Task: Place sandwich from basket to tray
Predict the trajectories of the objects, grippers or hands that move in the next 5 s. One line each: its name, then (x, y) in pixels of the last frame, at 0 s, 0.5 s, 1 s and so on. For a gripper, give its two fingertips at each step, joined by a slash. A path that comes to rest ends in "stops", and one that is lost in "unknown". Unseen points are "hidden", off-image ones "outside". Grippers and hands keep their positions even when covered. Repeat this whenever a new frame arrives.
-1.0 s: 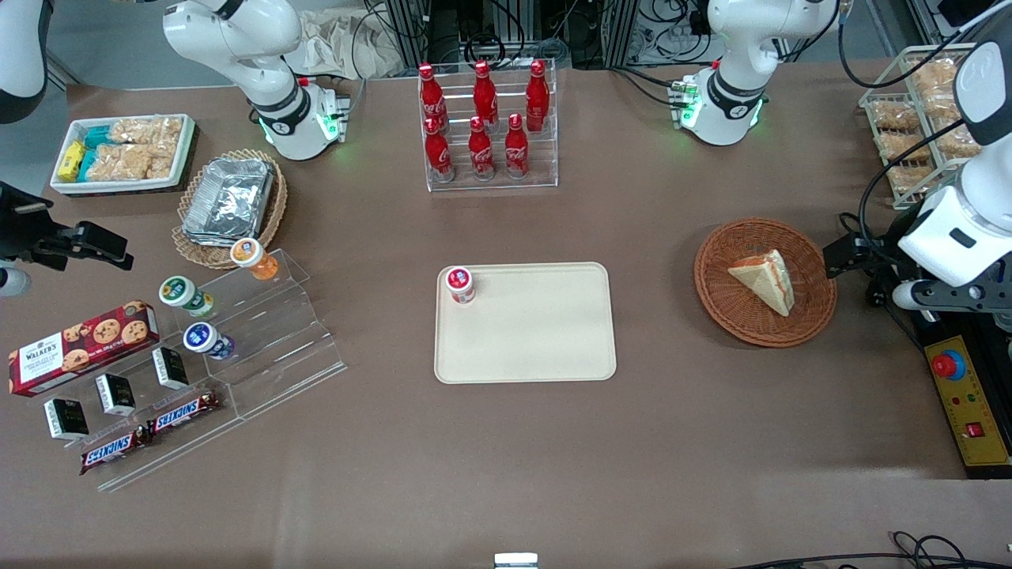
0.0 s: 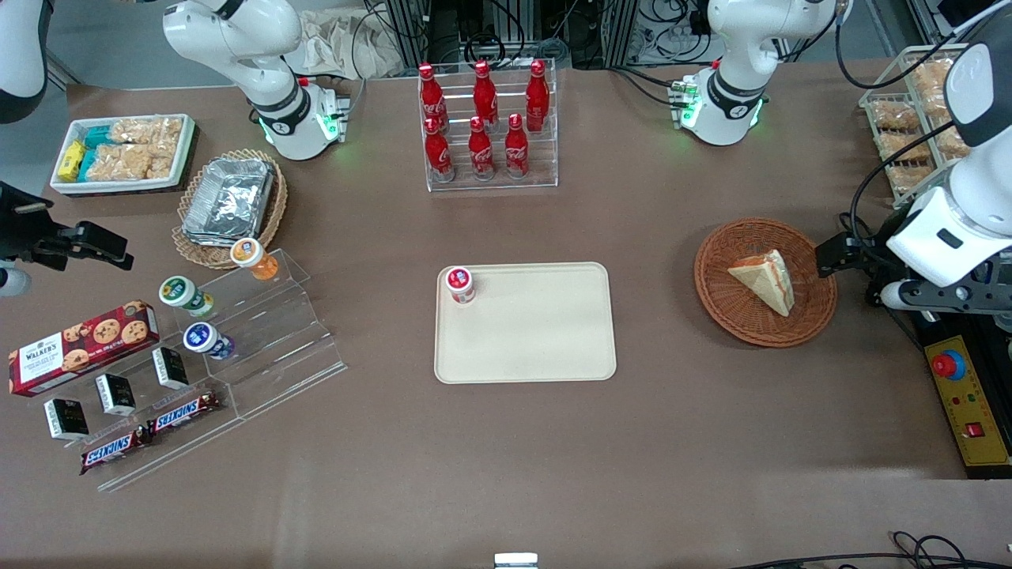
triangular wrapped sandwich: (765, 280) (765, 280) (765, 280) (765, 280) (765, 280) (765, 280) (765, 280) (765, 280) (770, 279) (783, 278) (796, 277)
gripper: (821, 273)/(886, 275) (820, 272)/(885, 275) (819, 265)/(882, 265) (812, 237)/(874, 236) (787, 256)/(836, 236) (773, 268)/(808, 237) (762, 273)/(791, 241) (757, 282)/(782, 249) (748, 287)/(772, 255) (754, 282)/(765, 268) (780, 274)/(791, 259)

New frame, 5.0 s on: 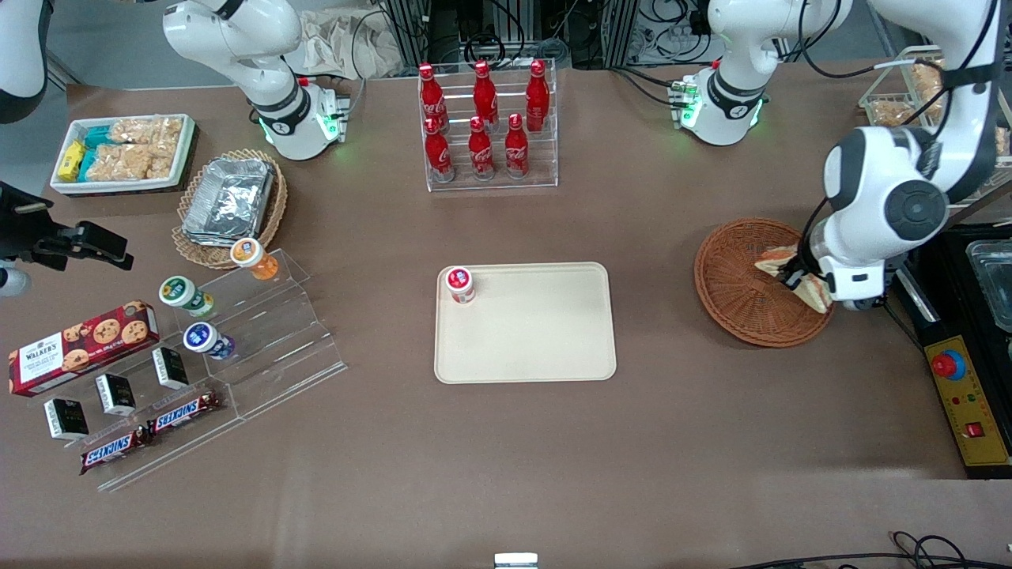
triangular wrapped sandwich: (797, 277) (830, 277) (804, 282) (694, 307) (623, 323) (598, 326) stops
gripper: (783, 273)/(794, 258) (816, 267)/(831, 252) (782, 269)/(802, 259) (673, 281)/(693, 277) (603, 308)/(621, 305) (586, 312)/(602, 309) (587, 310)/(603, 307) (574, 313)/(615, 306) (593, 305)/(642, 295) (675, 310)/(730, 301) (806, 309)/(866, 303)

